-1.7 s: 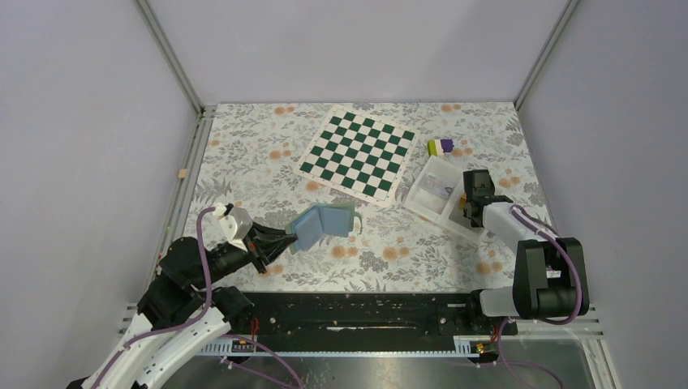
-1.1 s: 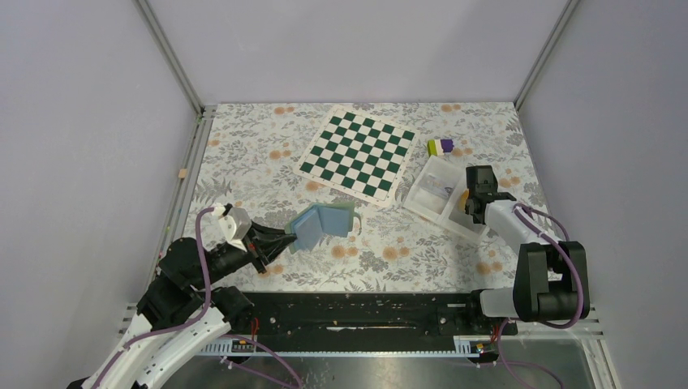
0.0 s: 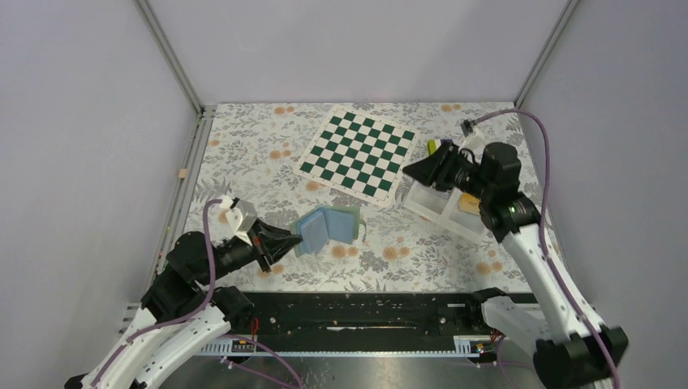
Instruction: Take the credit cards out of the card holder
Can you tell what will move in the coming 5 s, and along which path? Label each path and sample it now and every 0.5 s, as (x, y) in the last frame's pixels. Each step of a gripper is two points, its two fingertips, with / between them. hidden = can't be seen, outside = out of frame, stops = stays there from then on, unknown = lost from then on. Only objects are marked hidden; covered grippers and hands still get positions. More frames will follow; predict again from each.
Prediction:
green card holder with blue sleeves: (327, 229) (334, 218) (337, 213) (343, 217) (347, 221) (350, 219) (349, 217) (348, 215) (353, 213) stops
robot's left gripper: (302, 234)/(303, 235) (315, 227)/(315, 227) (319, 221)/(319, 221) (324, 226)/(325, 226) (326, 229)/(326, 230) (327, 228)/(328, 228) (328, 225)/(328, 225) (327, 223)/(327, 224) (332, 220)/(332, 221) stops
robot's right gripper: (405, 168)/(412, 170) (342, 229)/(345, 227) (325, 238)/(335, 233) (328, 234)/(349, 219) (346, 222)/(348, 220) (344, 231)/(352, 224) (329, 249)/(341, 236) (353, 239)/(370, 216) (349, 243)/(364, 213) (351, 243)/(363, 211) (354, 234)/(363, 210)

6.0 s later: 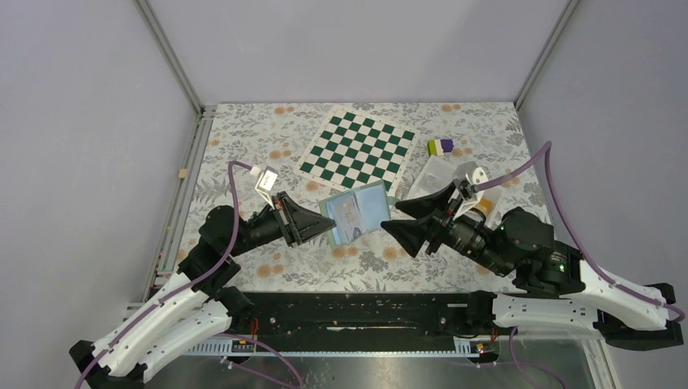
green card holder with blue sleeves: (356, 213) (358, 219) stops
silver credit card: (347, 217) (348, 224) (349, 229) (347, 229) (345, 231) (341, 233) (342, 233) (343, 233) stops
robot's left gripper: (335, 220)/(335, 221) (335, 227)/(335, 228) stops
robot's right gripper: (379, 222)/(392, 204) (357, 236)/(368, 218) (359, 241)/(367, 223) (354, 240)/(362, 224) (354, 240)/(357, 229) (350, 233)/(351, 229) (356, 234)/(356, 231) (358, 235)/(357, 233) (358, 235)/(357, 232) (362, 235)/(363, 230) (358, 234)/(359, 227)

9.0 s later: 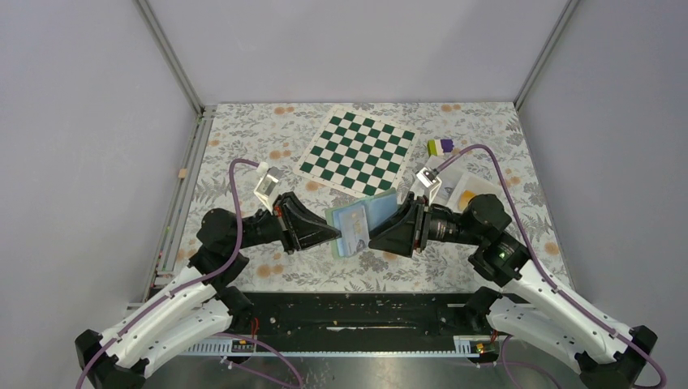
robot's right gripper: (369, 242)/(368, 233) (367, 239)/(366, 232) (366, 238)/(364, 235) (374, 246)/(367, 238) (367, 240)/(364, 235) (363, 243)/(361, 235) (381, 251)/(380, 232) (392, 226)/(403, 196) (384, 249)/(386, 228) (365, 242)/(367, 231) (368, 242)/(366, 233)

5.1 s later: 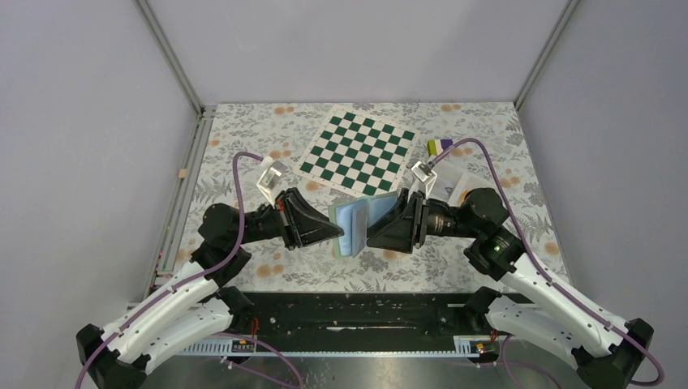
green card holder with blue sleeves: (365, 224) (368, 222) (368, 222) (369, 222) (371, 222) (374, 222) (370, 217) (353, 201) (340, 206) (340, 213) (341, 221)
silver credit card: (359, 228) (357, 227) (359, 226) (360, 226) (365, 226) (374, 226) (394, 217) (423, 194) (427, 179) (432, 176) (438, 174)
robot's left gripper: (344, 228)/(344, 229) (343, 228)/(343, 228) (343, 227)/(343, 228) (344, 226)/(344, 226) (346, 225)/(345, 226) (347, 225)/(346, 226) (340, 218)/(340, 218) (328, 208)/(328, 209) (321, 217)/(321, 218) (320, 228)/(321, 228) (320, 233)/(320, 234)
robot's right gripper: (367, 241)/(364, 233) (375, 243)/(370, 232) (372, 240)/(369, 236) (371, 235)/(371, 235) (378, 235)/(378, 235) (387, 235)/(387, 235) (408, 232)/(408, 232) (436, 202)/(436, 202) (427, 181)/(427, 181) (428, 181)/(428, 181) (447, 162)/(447, 162)

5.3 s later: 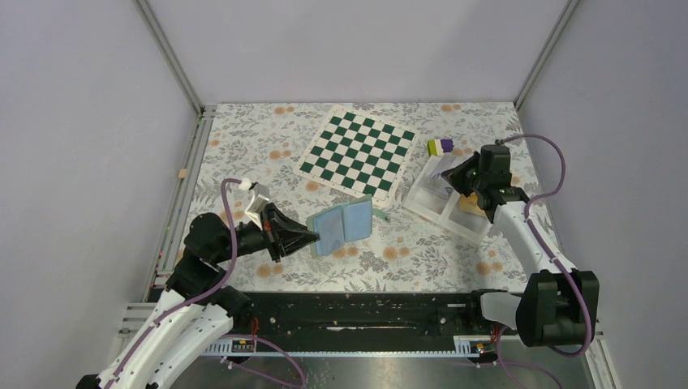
silver credit card: (442, 172) (439, 176) hidden hidden (400, 196) (400, 197) (400, 196) (402, 194) (411, 191) (427, 187) (429, 183)
robot's right gripper: (444, 173)/(444, 173) (446, 174)/(446, 174) (440, 177)/(440, 177) (436, 179)/(436, 179) (431, 183)/(431, 183) (429, 187)/(429, 187) (427, 180)/(427, 184) (427, 174)/(426, 183) (427, 151)/(425, 161) (415, 144)/(419, 152) (391, 210)/(392, 203)

